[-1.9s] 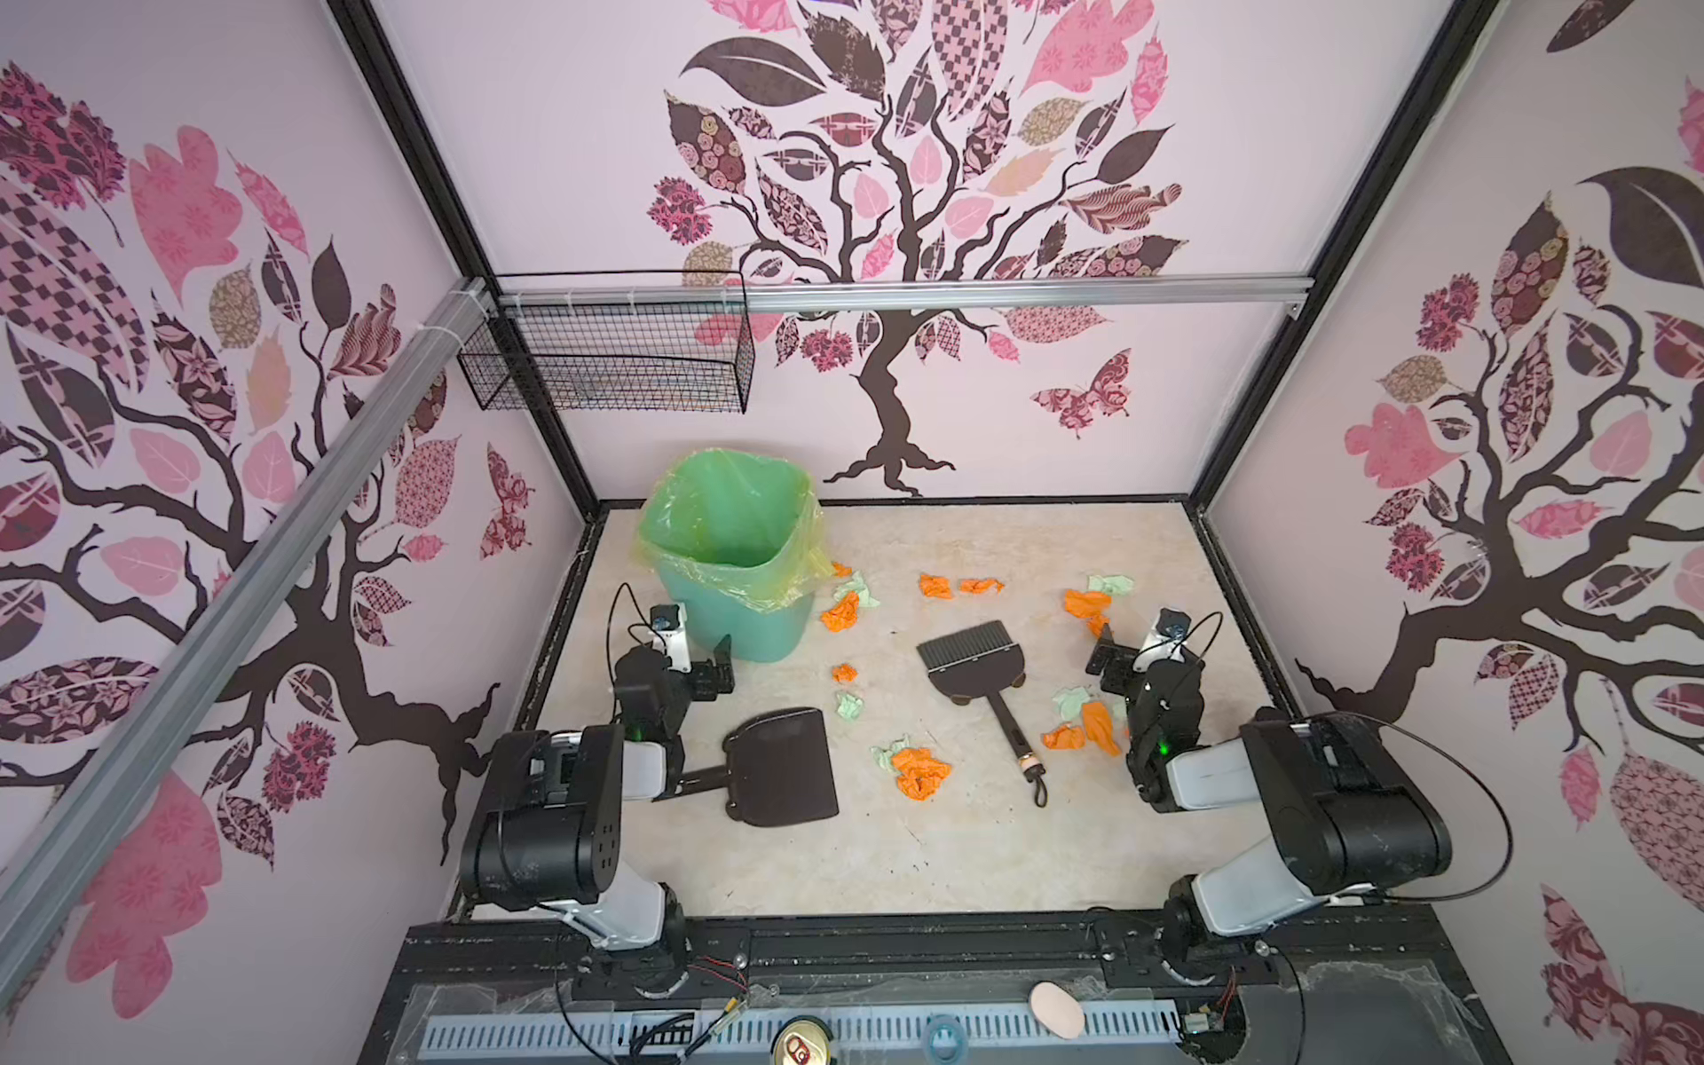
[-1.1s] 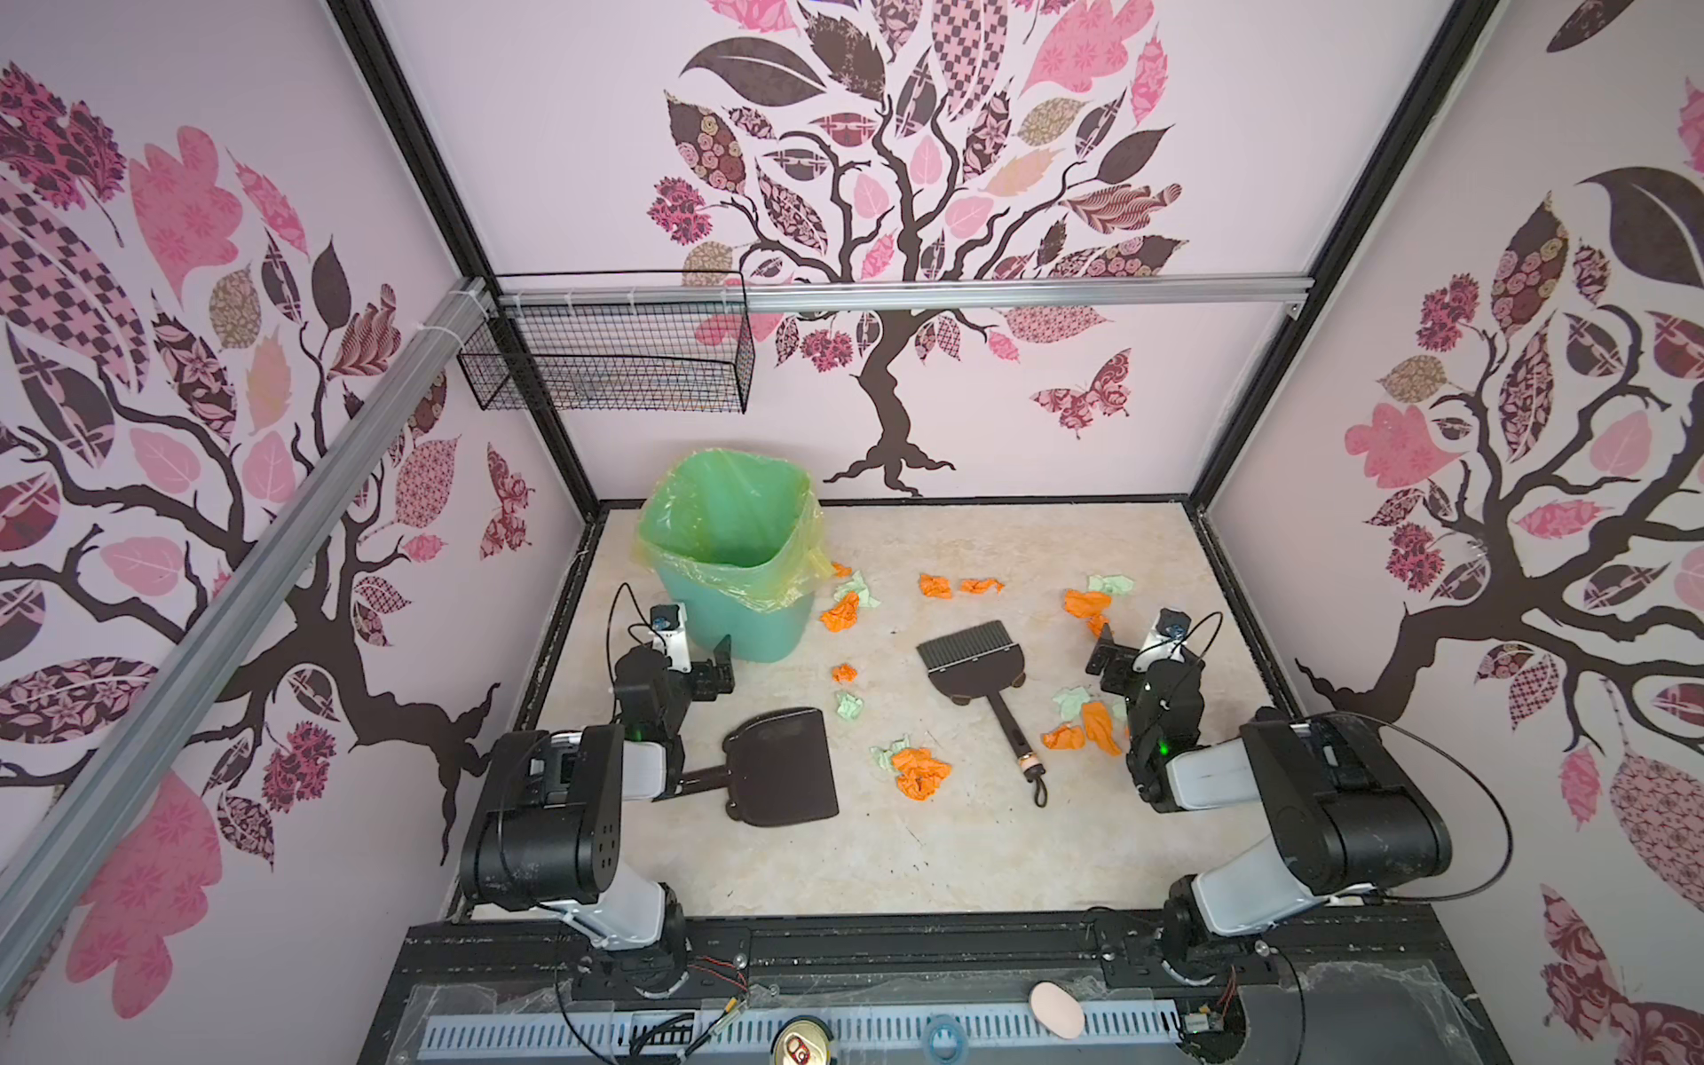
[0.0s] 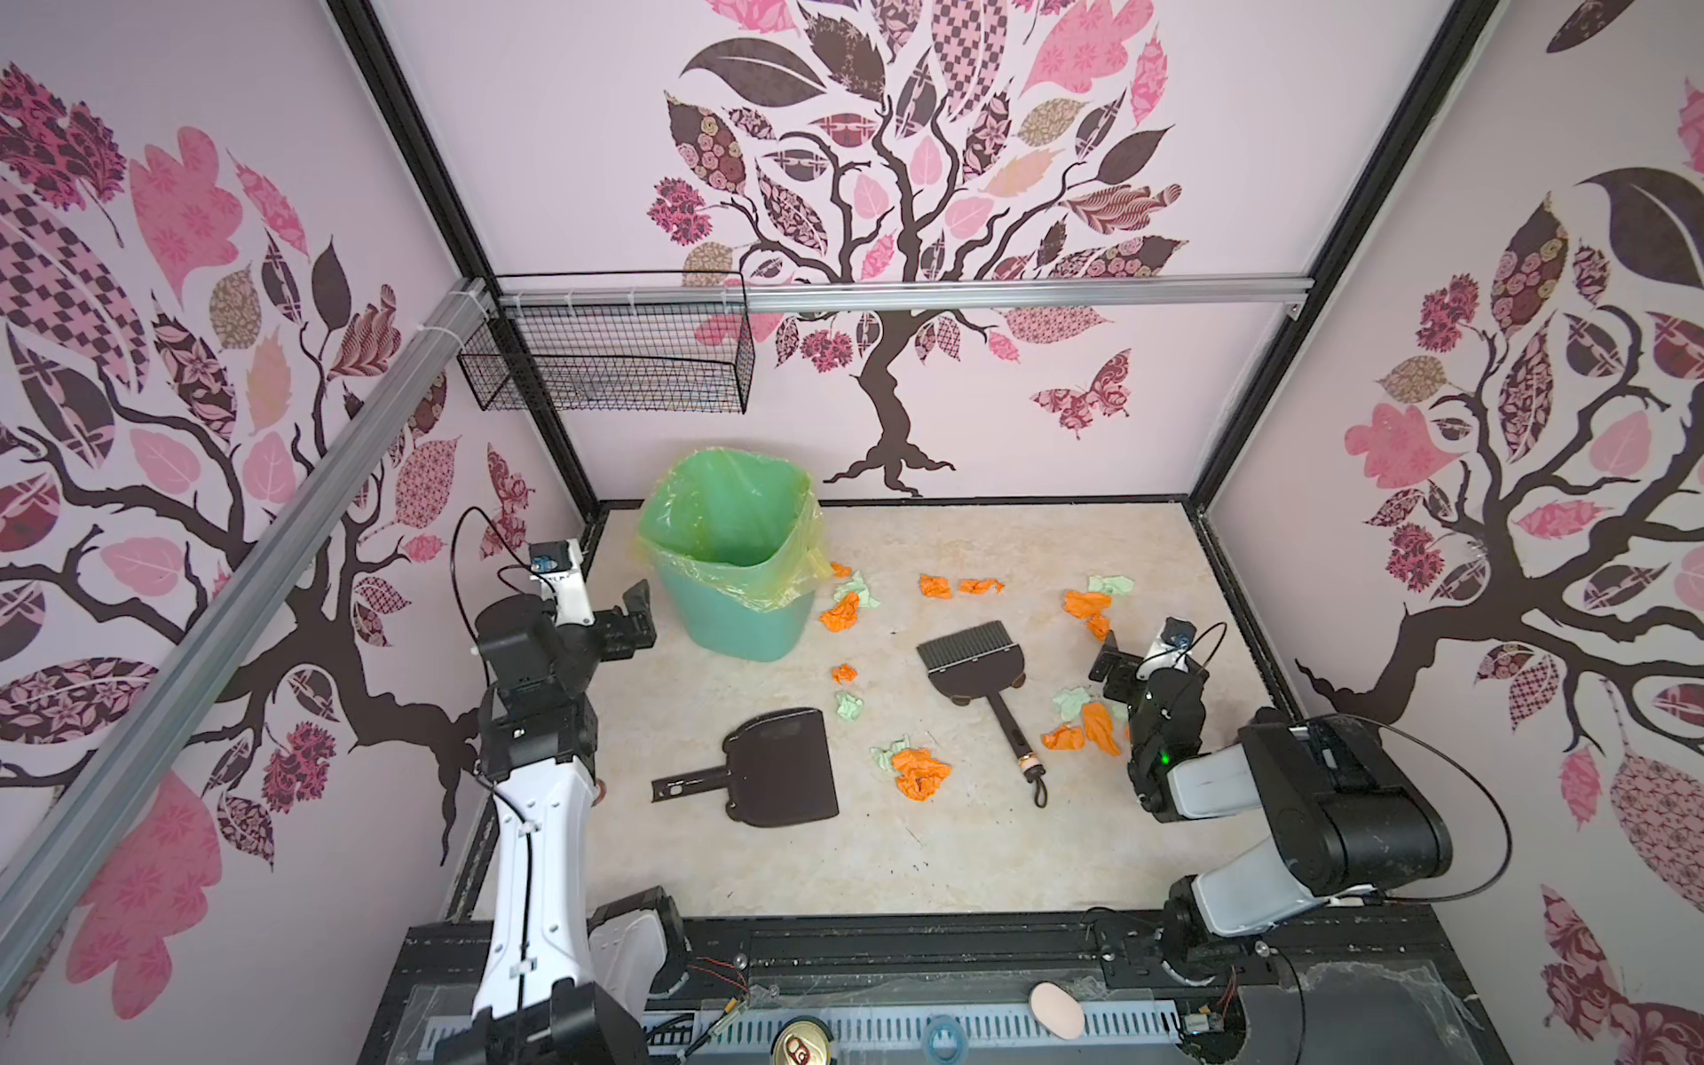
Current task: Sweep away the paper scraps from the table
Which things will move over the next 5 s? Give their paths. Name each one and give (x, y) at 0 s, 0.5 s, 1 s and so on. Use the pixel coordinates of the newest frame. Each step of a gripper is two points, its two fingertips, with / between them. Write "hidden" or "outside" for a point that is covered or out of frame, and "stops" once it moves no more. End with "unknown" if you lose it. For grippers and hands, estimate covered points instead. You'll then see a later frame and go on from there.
dark hand brush: (980, 682) (980, 682) (980, 682) (980, 682) (980, 682) (987, 678) (982, 612) (987, 577) (979, 563) stops
robot's left gripper: (571, 592)/(646, 583) (638, 652)/(708, 669) (671, 657)/(728, 677) (682, 688)/(737, 710) (683, 689)/(737, 709) (692, 671)/(742, 689) (796, 626)/(821, 620) (895, 623)/(928, 608) (910, 583)/(945, 565) (928, 574)/(961, 558) (955, 549)/(967, 543)
robot's right gripper: (1109, 633)/(1174, 650) (1144, 586)/(1205, 614) (1005, 673)/(1061, 670) (996, 731)/(1040, 725) (1001, 744)/(1024, 739) (1010, 737)/(1026, 733) (1013, 651)/(1029, 649) (1013, 635)/(1030, 634) (1005, 630)/(1021, 629) stops

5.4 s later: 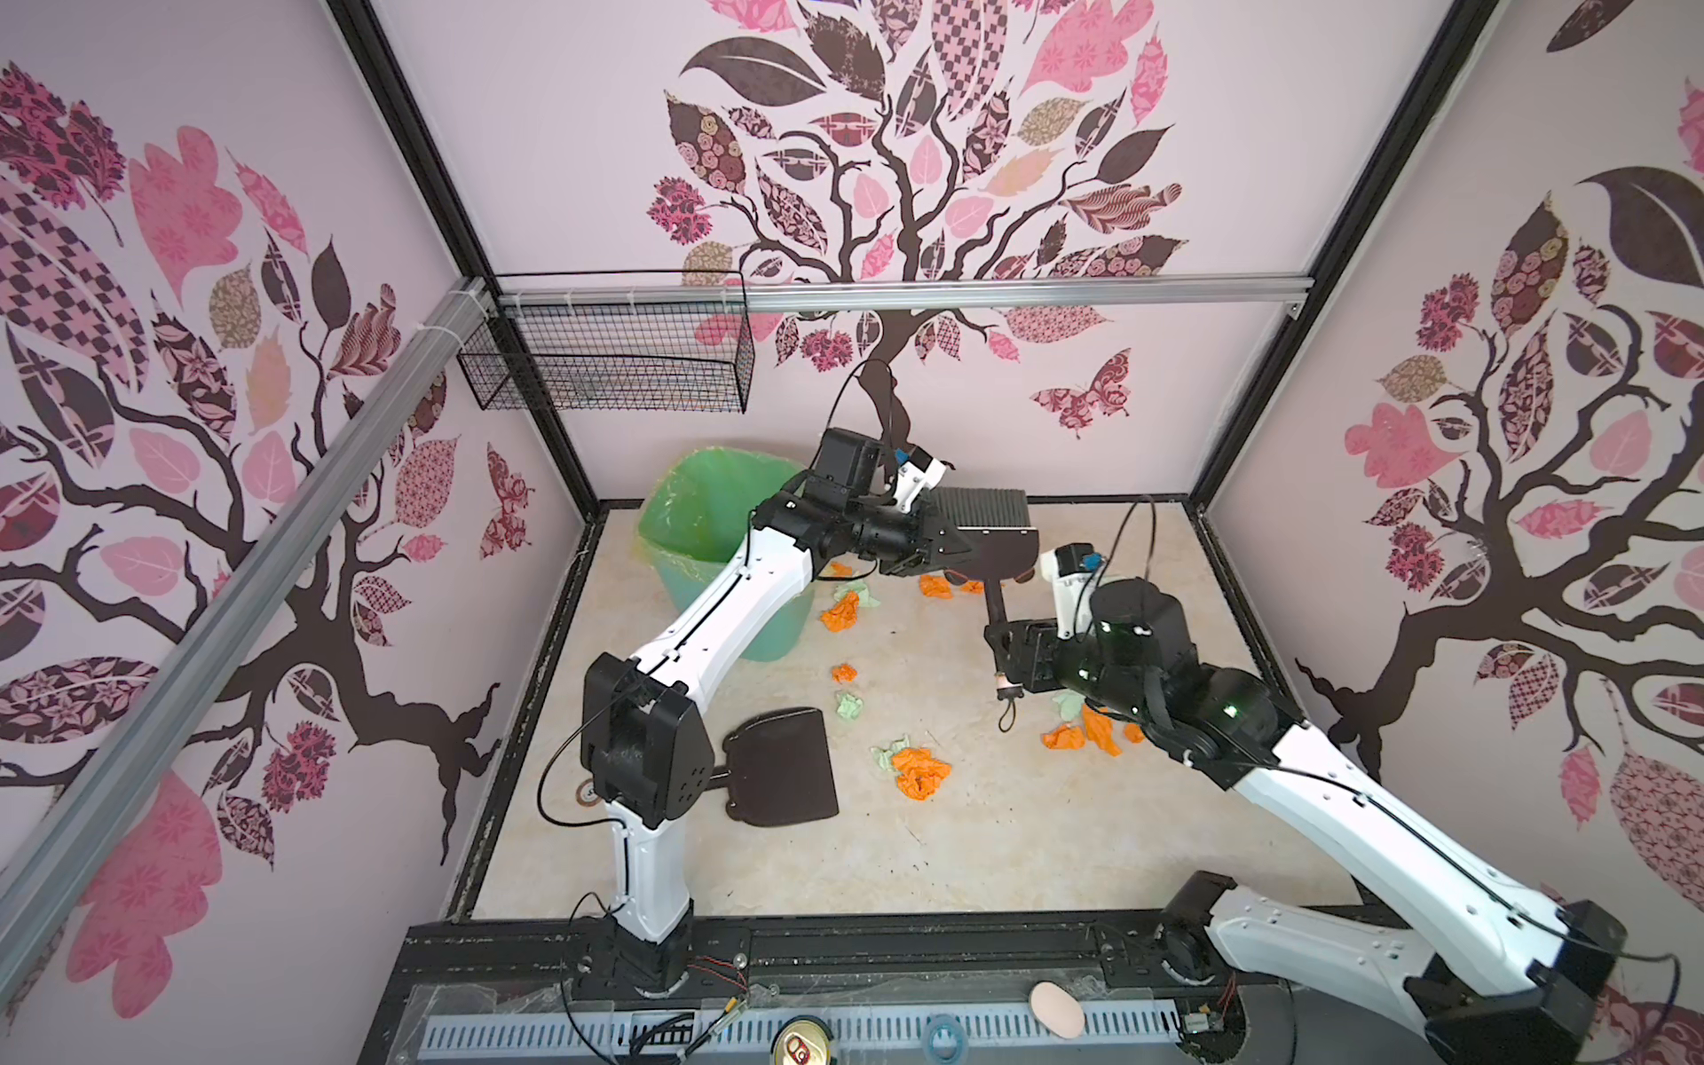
dark hand brush: (988, 551) (958, 482) (936, 448) (923, 434) (930, 444) (932, 447) (932, 448) (931, 447) (934, 464) (991, 499) (994, 512)
robot's left gripper: (966, 553)/(973, 549) (927, 494)/(928, 489) (918, 472)/(919, 468) (913, 452)/(915, 447) (922, 465)/(925, 460) (924, 466)/(927, 461) (922, 466)/(926, 462) (923, 467)/(927, 463) (920, 481)/(937, 466) (815, 544)/(859, 551) (696, 692)/(726, 763)
robot's right gripper: (985, 631)/(1019, 628) (1003, 642)/(1024, 625) (1028, 638)/(1026, 619) (1036, 606)/(1025, 587) (1014, 562)/(1008, 552) (1003, 548)/(1000, 544) (1005, 542)/(1003, 540) (1010, 538)/(1009, 536) (1012, 541)/(1011, 540) (1075, 536)/(1086, 538) (1051, 559)/(1069, 557)

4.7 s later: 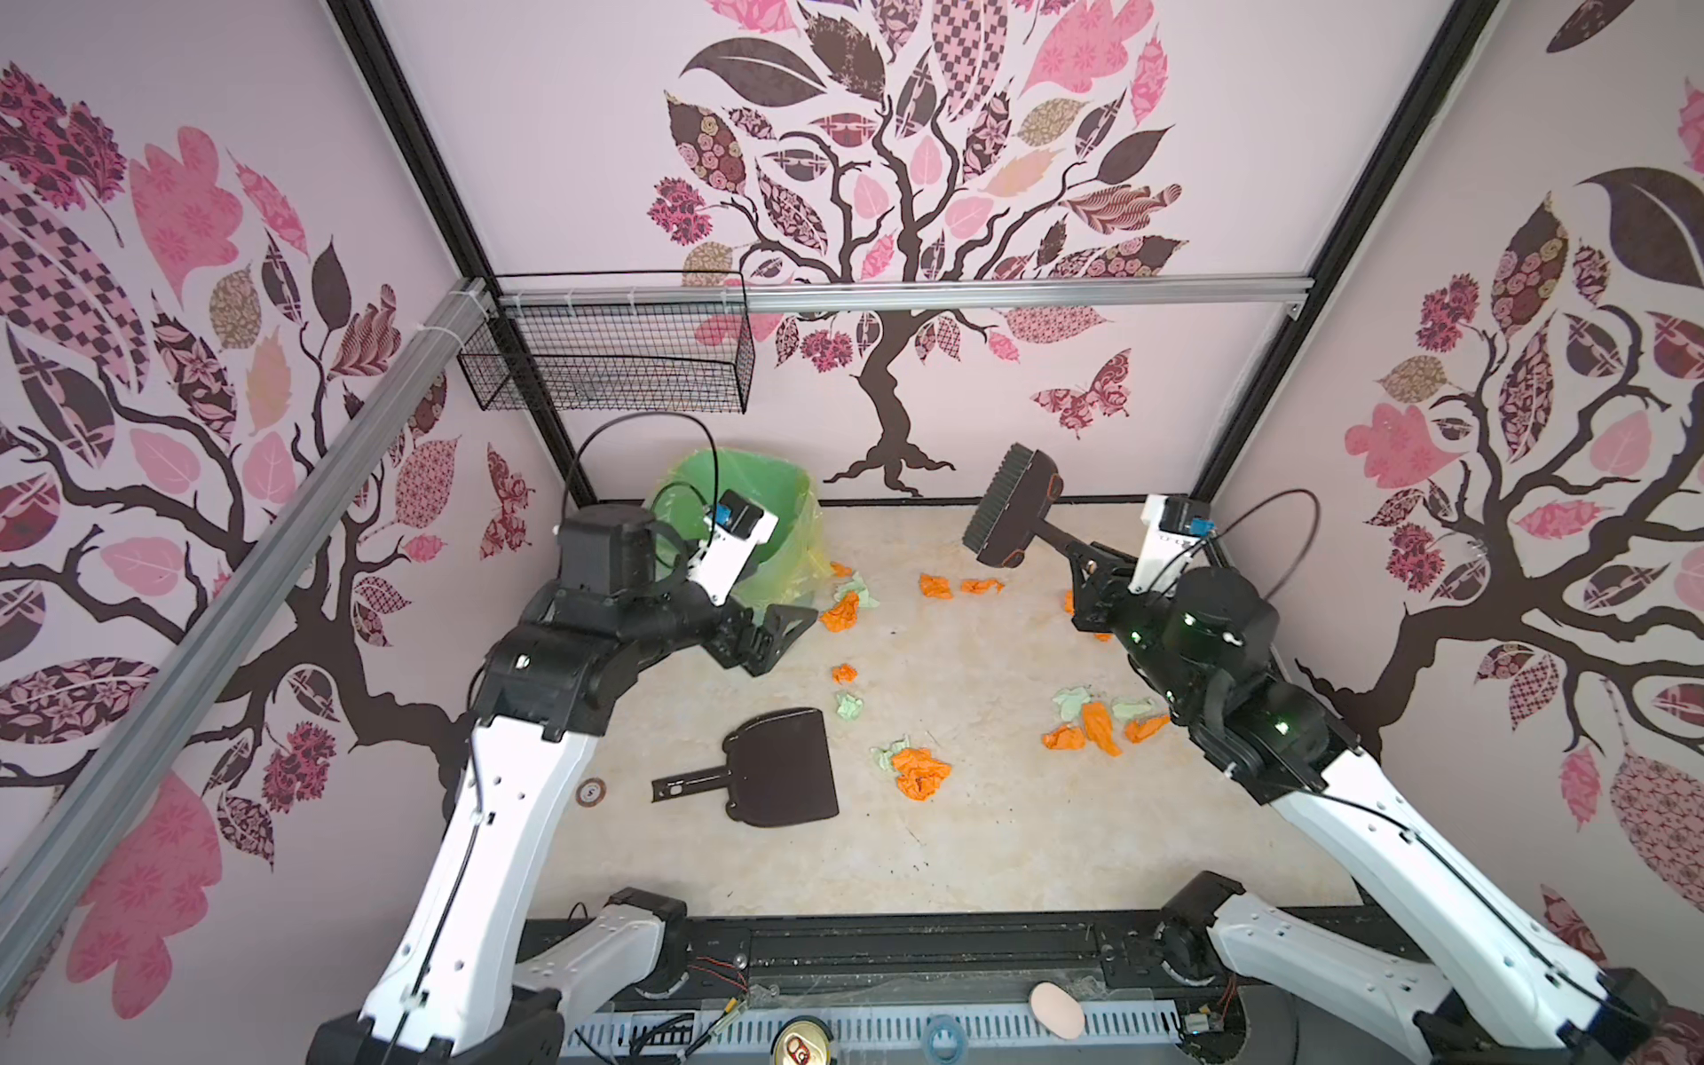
dark hand brush: (1028, 514) (972, 511) (915, 508) (865, 501) (856, 526) (865, 586) (916, 649) (951, 525) (956, 575) (987, 598) (1035, 492)
orange paper scrap: (841, 612) (841, 612) (841, 612) (841, 612) (844, 615) (855, 631) (905, 708) stops
small orange paper scrap: (841, 570) (841, 570) (841, 570) (841, 570) (841, 570) hidden hidden (905, 655) stops
green paper scrap: (860, 591) (860, 591) (860, 591) (860, 591) (864, 595) (881, 612) (942, 666) stops
orange paper scrap: (934, 586) (934, 586) (934, 586) (934, 586) (934, 586) hidden (934, 586) (935, 586) (948, 591) hidden (969, 631)
robot's left gripper: (755, 566)/(812, 613) (685, 727)/(705, 796) (655, 723)/(687, 779) (659, 733)/(691, 787) (661, 734)/(694, 788) (662, 735)/(694, 788) (664, 738)/(696, 790) (666, 741)/(697, 793) (664, 745)/(696, 798) (665, 744)/(697, 796) (635, 755)/(664, 808)
robot's right gripper: (1069, 545)/(1085, 547) (1037, 536)/(1054, 532) (964, 493)/(976, 498) (908, 491)/(916, 499) (875, 520)/(884, 527) (908, 572)/(918, 578) (967, 634)/(977, 638) (997, 521)/(1006, 529) (998, 575)/(1005, 585) (1028, 626)/(1036, 635) (1085, 493)/(1101, 494)

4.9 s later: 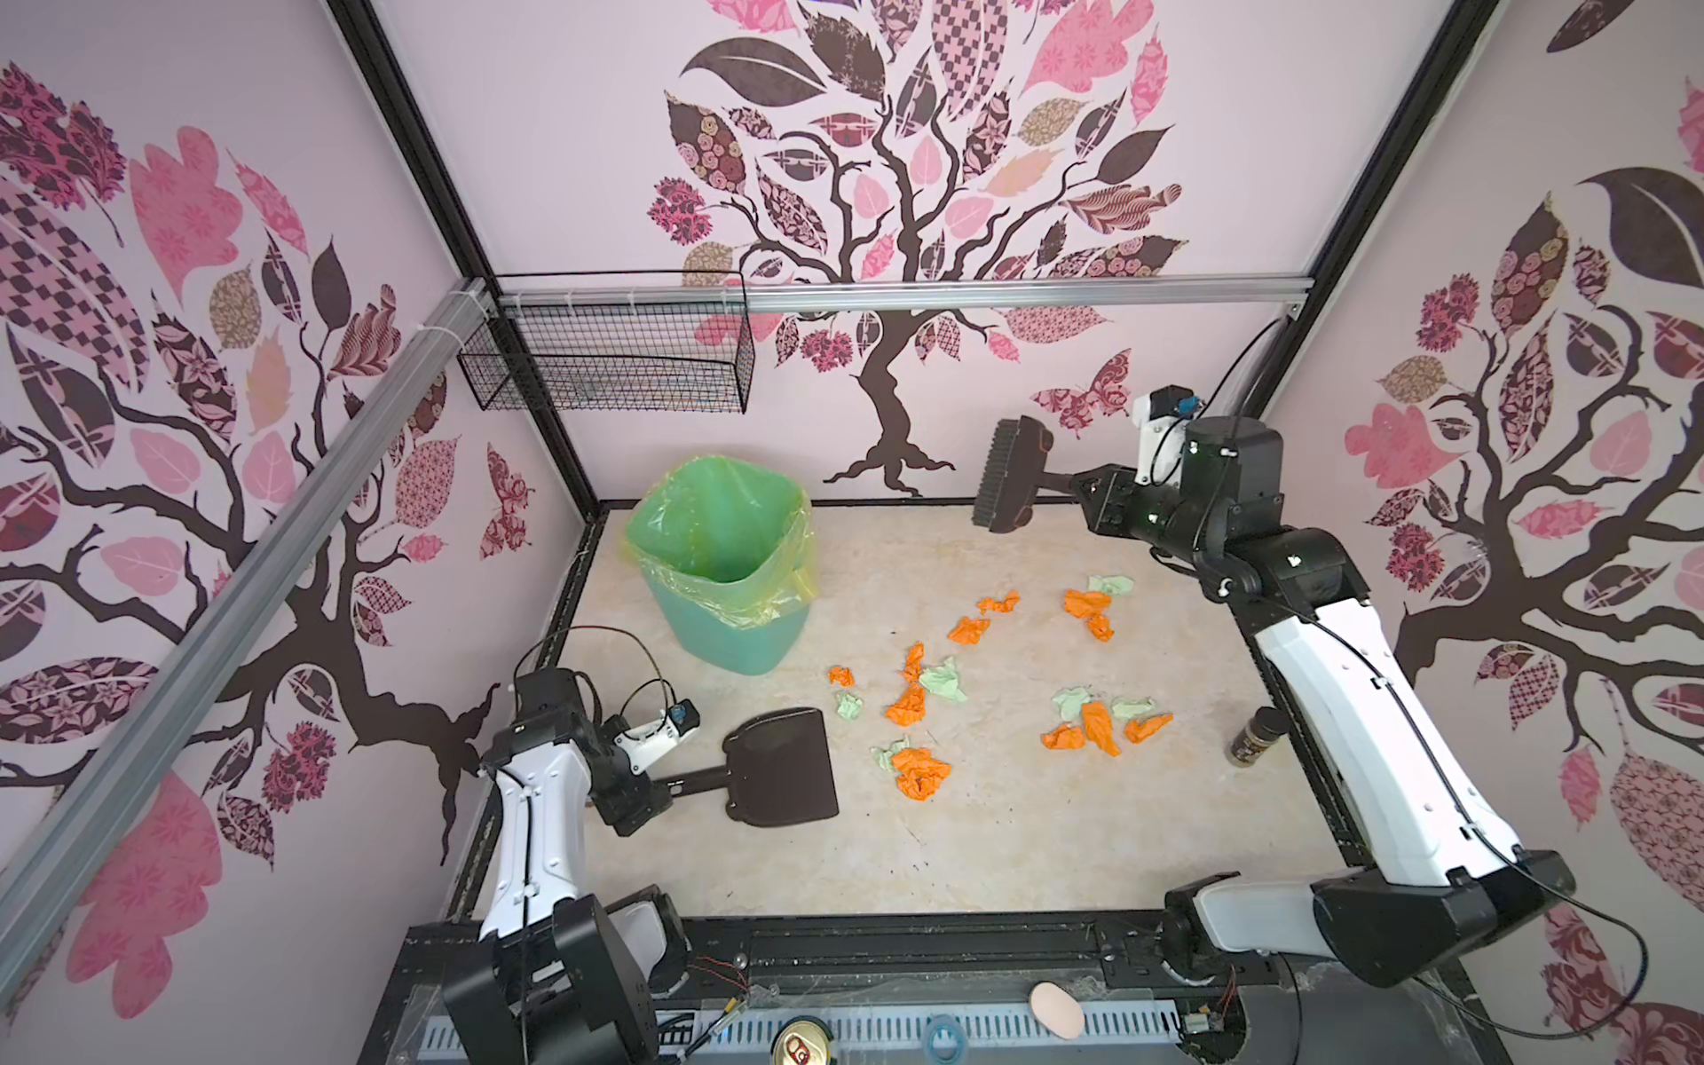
dark hand brush: (1025, 477) (1073, 551) (1059, 565) (1051, 570) (1044, 570) (1036, 578) (1036, 586) (1031, 588) (1022, 593) (1026, 596) (1045, 552)
robot's left gripper: (636, 753)/(666, 805) (654, 760)/(676, 819) (674, 767)/(688, 809) (680, 768)/(690, 804) (683, 770)/(688, 794) (681, 748)/(689, 779) (688, 773)/(693, 798) (686, 768)/(691, 794) (693, 764)/(694, 778) (690, 770)/(690, 773) (685, 778)/(686, 781)
robot's right gripper: (1074, 480)/(1088, 482) (1084, 534)/(1100, 531) (1070, 553)/(1086, 551) (1065, 557)/(1080, 554) (1056, 555)/(1071, 552) (1049, 562)/(1064, 559) (1047, 570)/(1062, 567) (1043, 571)/(1058, 568) (1035, 575)/(1050, 572) (1030, 582)/(1045, 578) (1037, 525)/(1050, 517)

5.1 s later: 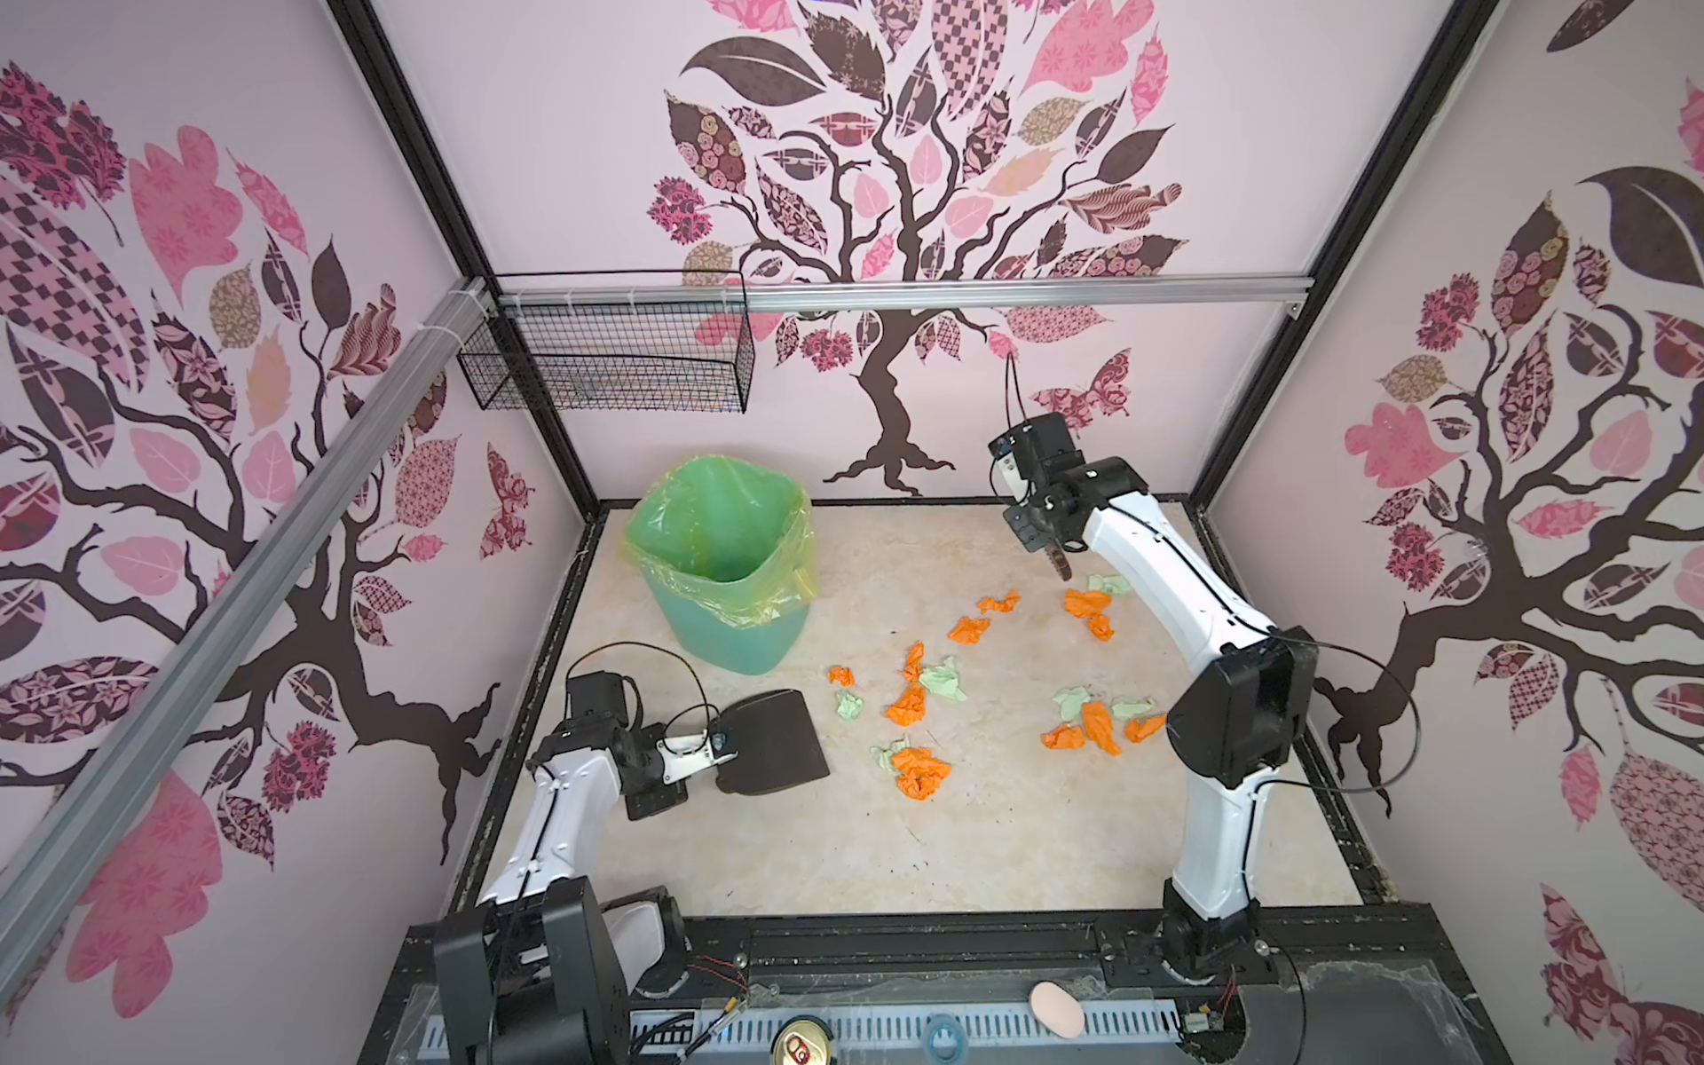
dark hand brush: (1049, 540) (1014, 575) (975, 610) (929, 655) (938, 642) (946, 628) (980, 682) (970, 724) (932, 722) (897, 706) (975, 660)
dark brown dustpan: (756, 745) (770, 735) (780, 743) (799, 738) (809, 730) (818, 723) (822, 746) (826, 759) (833, 750) (841, 735) (839, 713)
orange paper scrap: (905, 708) (905, 708) (905, 708) (889, 724) (872, 736) (855, 748) (850, 776) (853, 790) (847, 782) (833, 767) (832, 752)
small orange paper scrap: (913, 660) (913, 660) (913, 660) (887, 692) (876, 696) (865, 700) (866, 722) (871, 734) (859, 726) (836, 711) (836, 688)
green paper scrap: (942, 679) (942, 679) (942, 679) (937, 698) (925, 723) (913, 748) (911, 753) (909, 757) (893, 751) (868, 738) (880, 713)
orange paper scrap: (969, 631) (969, 631) (948, 647) (900, 687) (879, 706) (859, 726) (856, 753) (860, 766) (855, 762) (841, 753) (840, 735)
orange paper scrap: (998, 604) (998, 604) (964, 628) (903, 663) (915, 715) (927, 767) (929, 777) stops
orange paper scrap: (1086, 610) (1078, 612) (1033, 634) (985, 674) (967, 698) (949, 722) (945, 727) (934, 733) (902, 728) (860, 711) (922, 696)
large orange paper scrap: (919, 772) (919, 772) (919, 772) (916, 775) (883, 798) (851, 821) stops
green paper scrap: (895, 753) (895, 753) (895, 753) (889, 764) (888, 794) (887, 825) (887, 831) stops
small green paper scrap: (849, 706) (849, 706) (849, 706) (855, 703) (843, 713) (830, 722) (830, 747) (834, 759) (827, 749) (812, 732) (811, 713)
robot's left gripper: (683, 772)/(684, 775) (697, 750)/(697, 752) (709, 757)/(709, 760) (729, 752)/(729, 755) (751, 739)/(751, 742) (756, 738)/(756, 740) (750, 761)/(750, 764) (755, 768)/(755, 771) (759, 765)/(759, 768) (770, 747)/(770, 750) (771, 732)/(771, 735)
robot's right gripper: (1034, 519)/(1046, 511) (993, 559)/(1002, 548) (947, 600)/(955, 588) (911, 632)/(921, 621) (878, 670)/(888, 658) (922, 610)/(935, 598) (988, 676)/(1001, 666) (946, 702)/(959, 692) (899, 692)/(914, 683) (892, 668)/(907, 660) (1010, 616)/(1027, 610)

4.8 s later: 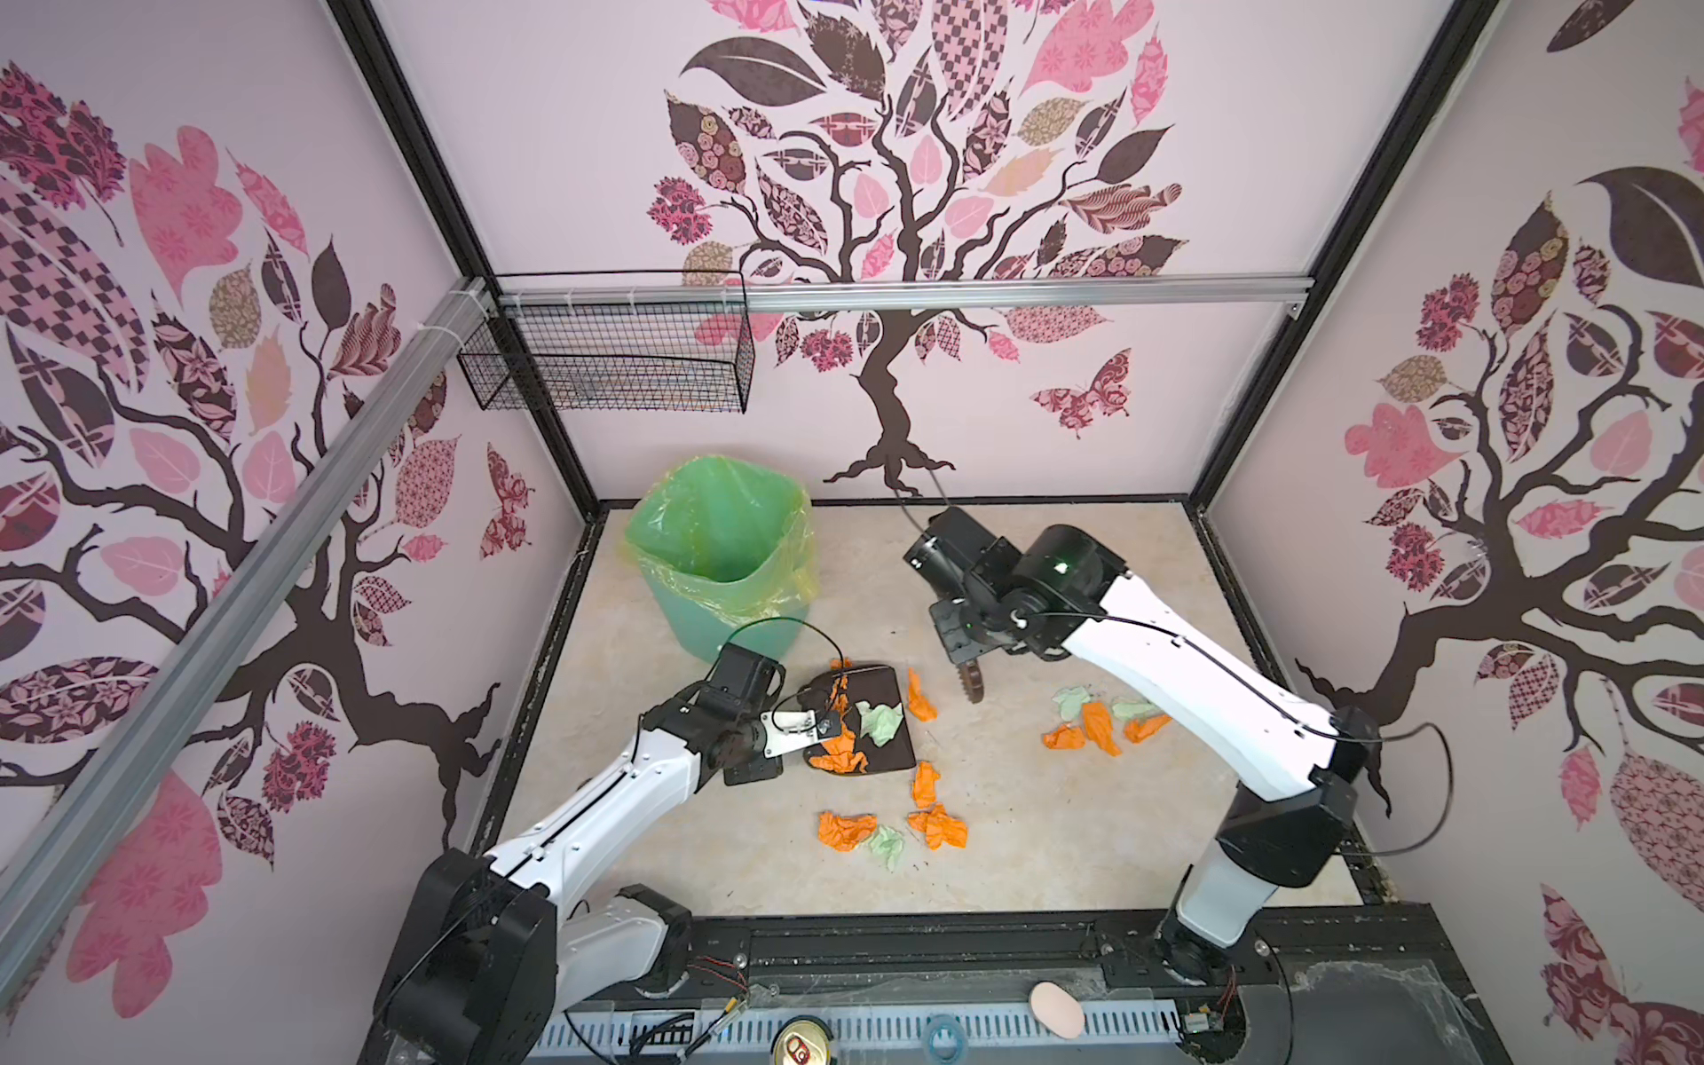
dark hand brush: (964, 655) (987, 665) (1010, 676) (1007, 686) (1008, 691) (1008, 695) (1005, 698) (1004, 698) (1002, 692) (999, 689) (936, 631)
dark brown dustpan: (841, 722) (836, 703) (831, 685) (801, 646) (765, 565) (726, 524) (690, 509) (678, 495) (683, 486) (686, 509) (700, 648)
orange paper scrap: (836, 759) (828, 743) (821, 728) (792, 690) (757, 605) (716, 559) (679, 541) (707, 539) hidden hidden hidden
small orange paper scrap: (839, 698) (832, 677) (826, 656) (798, 611) (753, 534) (707, 501) (683, 491) hidden hidden hidden hidden
green paper scrap: (881, 722) (877, 703) (874, 685) (851, 644) (812, 559) (768, 515) (737, 501) hidden hidden hidden hidden
orange paper scrap: (844, 743) (835, 726) (826, 709) (798, 670) (759, 585) (718, 543) (682, 528) (704, 526) hidden hidden hidden
small green paper scrap: (812, 722) (809, 703) (807, 685) (777, 643) (732, 570) (690, 532) (657, 517) (687, 510) hidden hidden hidden
robot's left gripper: (772, 738)/(772, 741) (771, 711)/(772, 713) (746, 698)/(746, 701) (708, 663)/(708, 667) (669, 591)/(670, 594) (623, 546)/(624, 549) (591, 532)/(591, 535) (591, 487)/(591, 490) (590, 465)/(589, 468) (580, 494)/(580, 497) (614, 732)/(615, 735)
robot's right gripper: (960, 625)/(975, 618) (1019, 637)/(1036, 631) (1012, 648)/(1028, 642) (1007, 660)/(1022, 654) (1010, 668)/(1025, 661) (1008, 669)/(1023, 662) (1007, 673)/(1022, 665) (1004, 672)/(1019, 665) (1003, 673)/(1017, 666) (1005, 665)/(1019, 658) (967, 598)/(982, 593)

